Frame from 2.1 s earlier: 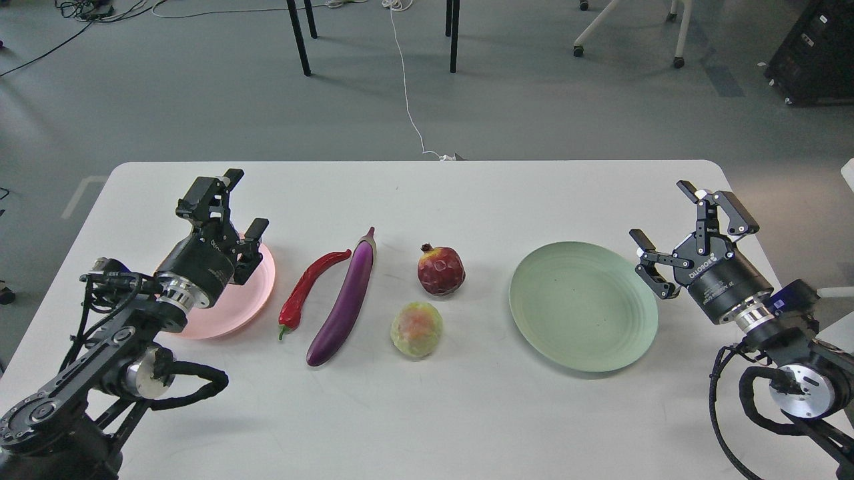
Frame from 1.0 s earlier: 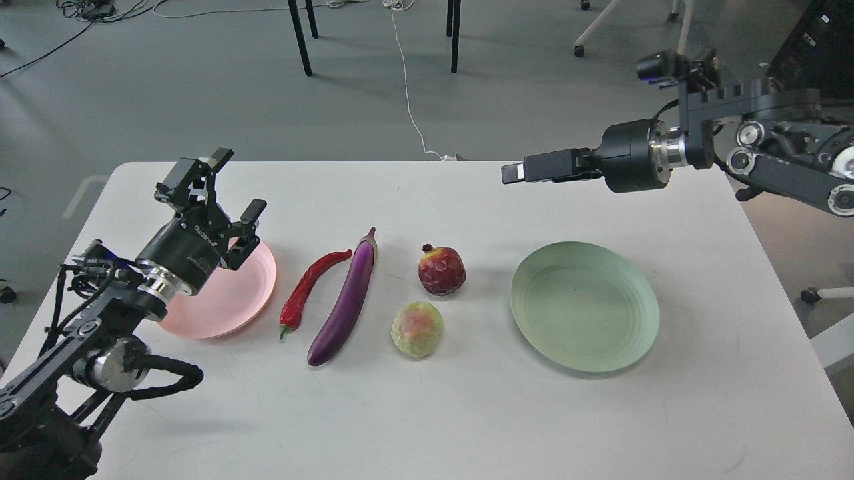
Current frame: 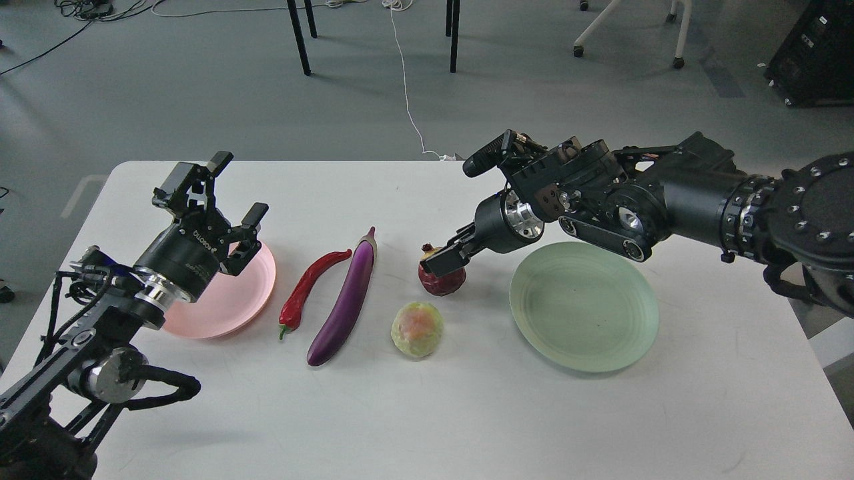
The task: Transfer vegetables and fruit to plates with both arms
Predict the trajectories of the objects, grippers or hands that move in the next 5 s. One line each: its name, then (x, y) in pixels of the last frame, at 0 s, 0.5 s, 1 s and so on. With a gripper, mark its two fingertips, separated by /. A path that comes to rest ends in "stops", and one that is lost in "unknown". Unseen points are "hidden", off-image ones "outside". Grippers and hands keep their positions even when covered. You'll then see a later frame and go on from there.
red pomegranate: (440, 271) (440, 271) (440, 271) (440, 271) (440, 271) (465, 256) (514, 228) (584, 256) (589, 266) (582, 260) (579, 259)
robot's right gripper: (426, 268)/(461, 240) (424, 271)/(457, 242) (431, 266)/(463, 236) (430, 274)/(462, 245) (428, 280)/(453, 258) (432, 275)/(447, 261) (478, 221)/(493, 207) (593, 265)/(611, 249) (579, 271)/(610, 244) (444, 272)/(473, 241) (414, 336)/(440, 300)

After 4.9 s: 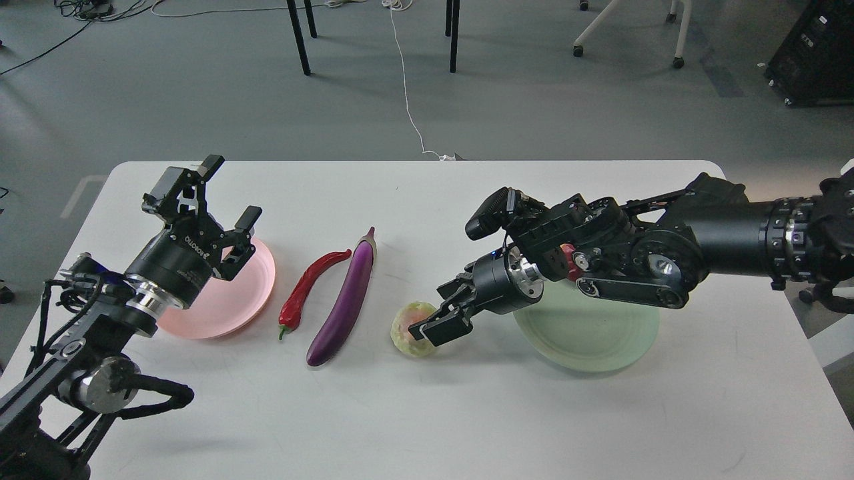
green-pink peach: (416, 329) (415, 329) (412, 328) (459, 278) (588, 296) (589, 318) (596, 325) stops
robot's left gripper: (224, 161)/(262, 208) (220, 160)/(258, 208) (219, 161)/(257, 208) (213, 158)/(252, 205) (220, 162)/(259, 209) (222, 161)/(260, 209) (236, 160)/(269, 208) (362, 211)/(343, 232) (345, 255)/(309, 226) (332, 284)/(304, 258) (321, 283)/(298, 264)
robot's right gripper: (415, 334)/(441, 298) (397, 347)/(424, 311) (406, 336)/(419, 318) (431, 292)/(444, 274) (583, 301)/(598, 283) (580, 317)/(609, 287) (577, 171)/(595, 197) (694, 159)/(648, 206) (710, 178)/(662, 223) stops

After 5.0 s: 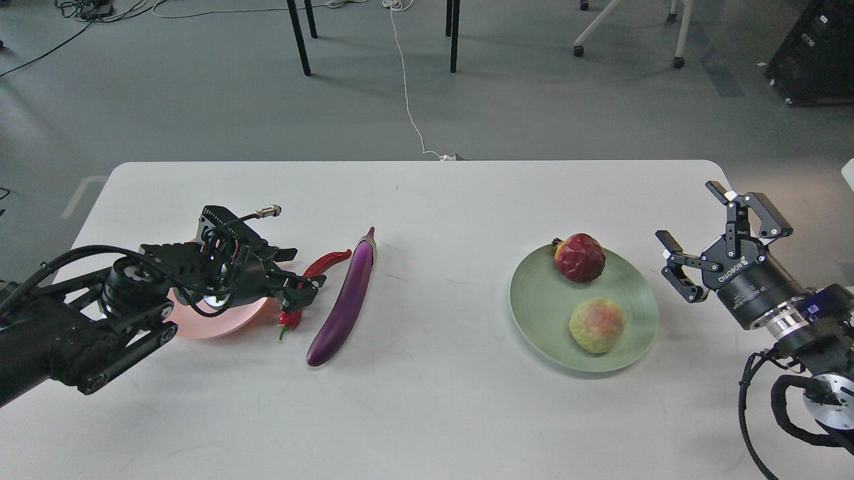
red chili pepper: (307, 287) (304, 287) (295, 272) (216, 256) (203, 279) stops
purple eggplant: (346, 301) (346, 301) (348, 301) (348, 301) (348, 301) (348, 301) (348, 301) (348, 301) (342, 294) (266, 268) (219, 280)
robot's left gripper: (320, 283)/(299, 265) (317, 283)/(312, 278) (309, 252)/(304, 248) (223, 250)/(211, 245) (217, 263)/(181, 251) (356, 264)/(320, 242) (372, 285)/(334, 265) (379, 307)/(345, 287) (356, 296)/(348, 292) (293, 258)/(284, 253) (247, 284)/(208, 271)

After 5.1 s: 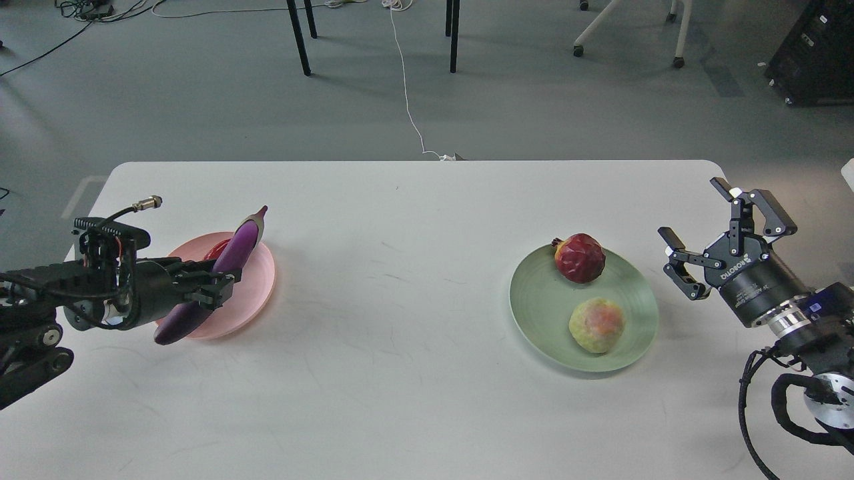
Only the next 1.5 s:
robot's left gripper: (244, 284)/(204, 271) (255, 206)/(214, 209) (265, 107)/(282, 154) unknown
robot's right gripper: (714, 180)/(664, 225) (716, 170)/(666, 216) (721, 133)/(669, 179) unknown

